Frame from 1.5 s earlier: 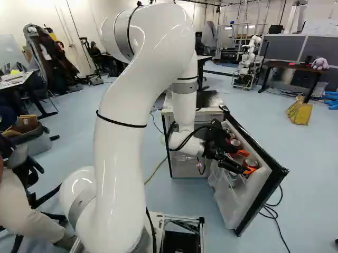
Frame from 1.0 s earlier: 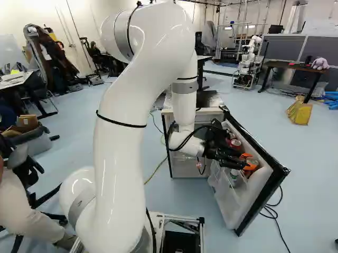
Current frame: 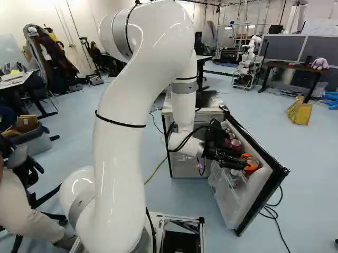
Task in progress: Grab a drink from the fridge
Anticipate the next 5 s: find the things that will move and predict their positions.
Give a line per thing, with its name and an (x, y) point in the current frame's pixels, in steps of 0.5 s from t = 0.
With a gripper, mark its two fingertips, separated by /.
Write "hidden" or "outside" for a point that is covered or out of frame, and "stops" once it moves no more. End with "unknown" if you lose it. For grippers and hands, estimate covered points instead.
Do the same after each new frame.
red soda can: (251, 166) (250, 166) (248, 165) (245, 164) (239, 160) (233, 156) (227, 152) (222, 145) (218, 139) (211, 132) (203, 124)
black gripper with orange fingertips: (257, 168)/(252, 156) (256, 166)/(251, 155) (255, 165)/(249, 154) (251, 162)/(246, 151) (245, 158)/(240, 148) (239, 154)/(233, 144) (233, 150)/(227, 140) (228, 142)/(221, 134) (223, 135)/(215, 127) (216, 128)/(208, 120) (208, 121)/(200, 114)

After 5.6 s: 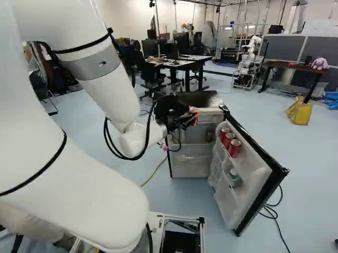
red soda can: (192, 116) (185, 112) (180, 107) (178, 104) (180, 101) (182, 99) stops
black gripper with orange fingertips: (198, 113)/(189, 108) (190, 107)/(181, 104) (186, 102)/(176, 99) (183, 98)/(174, 96) (185, 96)/(175, 94) (187, 94)/(178, 93) (189, 93)/(180, 92) (190, 93)/(181, 92) (192, 93)/(179, 91) (195, 94)/(176, 91) (201, 98)/(181, 91)

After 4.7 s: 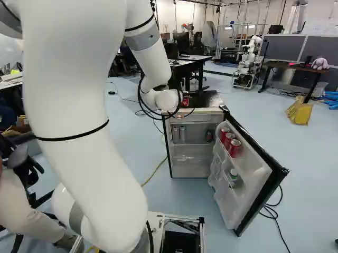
black gripper with orange fingertips: (196, 95)/(175, 91) (203, 100)/(184, 92) (217, 108)/(201, 95) (224, 115)/(210, 100) (231, 119)/(219, 102) (240, 120)/(227, 103) (249, 124)/(235, 105) (255, 130)/(241, 109) (259, 134)/(244, 112) (263, 138)/(246, 115) (267, 140)/(249, 117)

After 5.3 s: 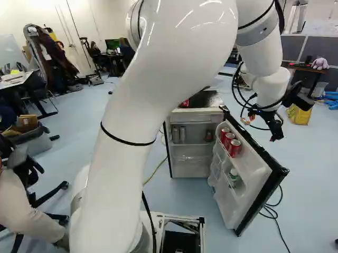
black mini fridge door: (244, 172) (244, 172) (234, 170) (218, 168) (205, 164) (198, 158) (194, 153) (194, 147) stops
black gripper with orange fingertips: (270, 141)/(252, 118) (264, 145)/(247, 121) (256, 147)/(240, 123) (247, 148)/(233, 125) (239, 148)/(226, 126) (232, 149)/(219, 127) (226, 153)/(211, 132) (224, 160)/(204, 141) (227, 161)/(202, 146) (224, 155)/(196, 146) (214, 150)/(188, 143)

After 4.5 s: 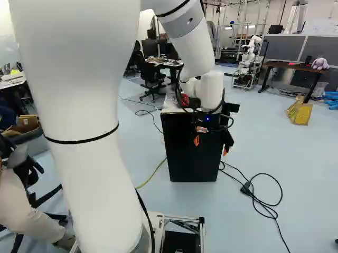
black gripper with orange fingertips: (224, 155)/(196, 146) (214, 150)/(188, 143) (204, 143)/(179, 139) (202, 134)/(178, 132) (202, 129)/(179, 127) (202, 128)/(179, 127) stops

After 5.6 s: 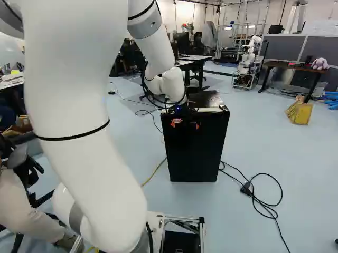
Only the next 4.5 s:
black gripper with orange fingertips: (197, 129)/(174, 127) (194, 125)/(171, 122) (194, 111)/(172, 109) (194, 103)/(172, 101) (195, 96)/(174, 95) (197, 96)/(177, 94) (198, 96)/(179, 94) (196, 96)/(180, 94) (191, 94)/(182, 93) (192, 90)/(183, 89)

